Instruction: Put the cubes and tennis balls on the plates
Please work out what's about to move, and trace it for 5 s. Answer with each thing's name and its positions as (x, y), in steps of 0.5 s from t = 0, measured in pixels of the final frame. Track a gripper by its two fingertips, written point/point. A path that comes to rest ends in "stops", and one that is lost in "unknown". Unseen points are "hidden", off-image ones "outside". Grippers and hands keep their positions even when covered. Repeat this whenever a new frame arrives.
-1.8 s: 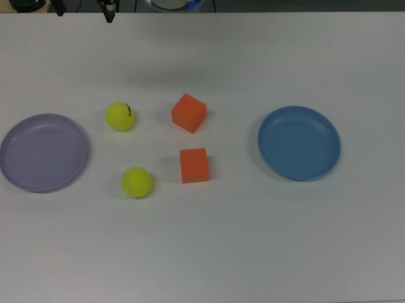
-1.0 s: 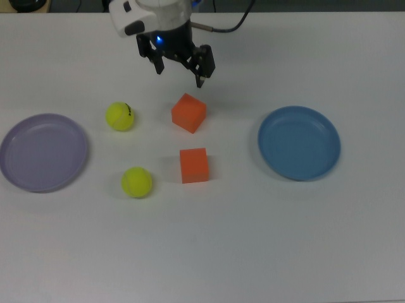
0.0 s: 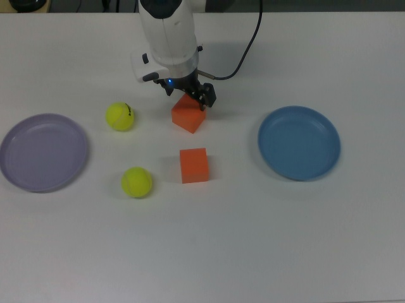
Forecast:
orange cube: (189, 113) (187, 113) (191, 114) (224, 116) (289, 116) (298, 135) (300, 138) stops
gripper: (171, 94)/(202, 108) (170, 104)/(200, 118) (179, 112)/(201, 121) (211, 115)/(236, 120) (276, 115)/(302, 115) (281, 136)/(308, 137) (276, 129)/(316, 128) (185, 149)/(225, 144) (177, 156)/(216, 150) (173, 159)/(210, 154) (175, 163)/(209, 159)

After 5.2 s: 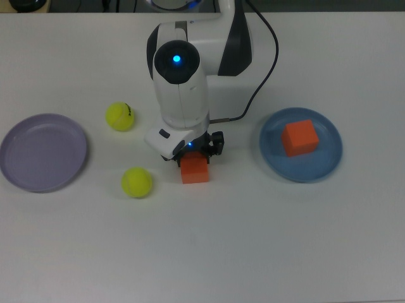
orange cube: (194, 166) (262, 137) (289, 127) (301, 124) stops
gripper: (180, 164)/(206, 161) (242, 136)/(270, 132) (285, 119)/(310, 115) (284, 123)/(309, 120) (280, 112)/(319, 107) (179, 103)/(223, 109) (128, 103)/(163, 116) (116, 107)/(148, 121) (109, 103)/(140, 118) (100, 100)/(130, 115) (104, 110)/(132, 124)

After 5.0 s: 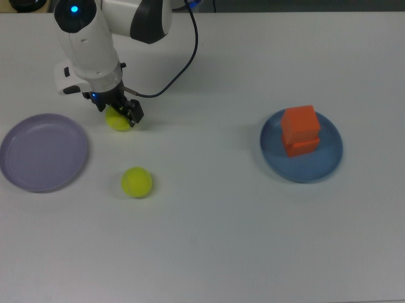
yellow tennis ball with black logo: (120, 116) (117, 117) (65, 119) (47, 145) (47, 148) stops
yellow tennis ball: (137, 182) (137, 182) (137, 182) (137, 182) (137, 182) (137, 182) (137, 182) (137, 183) (139, 184) (86, 171) (23, 154)
gripper: (104, 110)/(132, 124) (106, 114)/(127, 124) (56, 114)/(78, 126) (39, 139)/(60, 152) (29, 133)/(61, 148) (65, 140)/(104, 148) (110, 158)/(148, 161) (120, 171)/(157, 174) (126, 183)/(156, 185) (91, 176)/(119, 181) (12, 150)/(37, 159)

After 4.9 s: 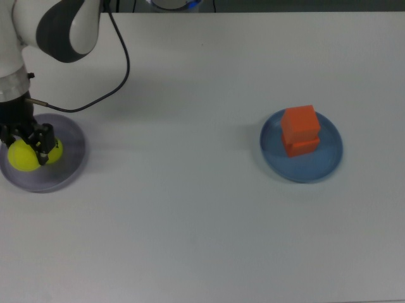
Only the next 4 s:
yellow tennis ball with black logo: (47, 149) (49, 148) (54, 145) (61, 142) stops
yellow tennis ball: (25, 155) (16, 153) (18, 167) stops
gripper: (16, 152)/(42, 160) (9, 150)/(33, 159) (4, 149)/(38, 160) (50, 104)/(88, 109) (103, 81)/(145, 91) (100, 70)/(142, 80) (100, 69)/(142, 79) stops

